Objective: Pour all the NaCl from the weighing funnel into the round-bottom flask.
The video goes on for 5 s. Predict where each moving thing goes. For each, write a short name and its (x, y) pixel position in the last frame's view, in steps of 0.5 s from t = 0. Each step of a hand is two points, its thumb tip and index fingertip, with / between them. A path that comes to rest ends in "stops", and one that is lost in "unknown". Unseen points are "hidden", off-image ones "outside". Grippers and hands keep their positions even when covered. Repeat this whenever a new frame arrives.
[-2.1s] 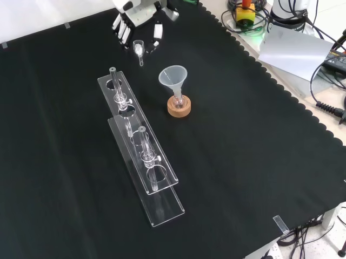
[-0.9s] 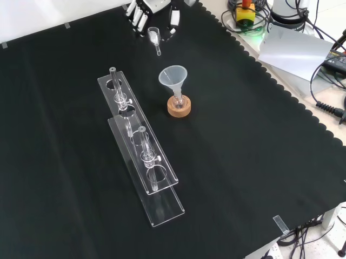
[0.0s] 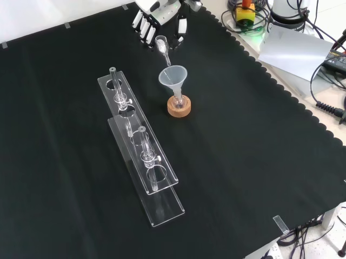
glass weighing funnel: (163, 48) (164, 52) (165, 54) stops
five-fingered robot hand: (171, 47)/(152, 47) (172, 51)/(153, 52) (174, 52)/(155, 55) stops

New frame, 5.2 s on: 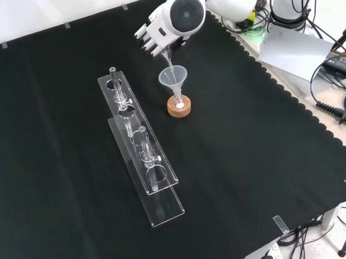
glass weighing funnel: (167, 53) (168, 55) (169, 57) (170, 56) (172, 58) (173, 59) (172, 59) (171, 57) (169, 55) (167, 54) (166, 53)
five-fingered robot hand: (174, 47)/(156, 55) (175, 48)/(157, 57) (176, 49)/(158, 59) (177, 49)/(159, 59) (178, 50)/(161, 61) (179, 51)/(163, 62) (178, 51)/(163, 63) (177, 49)/(161, 61) (175, 47)/(158, 58) (174, 47)/(156, 56) (173, 46)/(154, 54)

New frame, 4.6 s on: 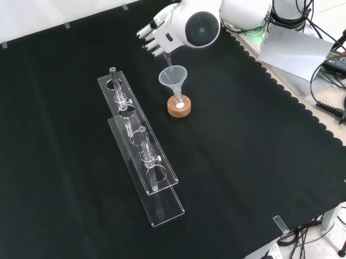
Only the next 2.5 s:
glass weighing funnel: (167, 54) (165, 52) (162, 49) (160, 47) (158, 45) (156, 44)
five-fingered robot hand: (174, 47)/(156, 56) (172, 46)/(154, 53) (170, 44)/(151, 49) (168, 44)/(149, 47) (167, 43)/(147, 45) (165, 43)/(145, 43)

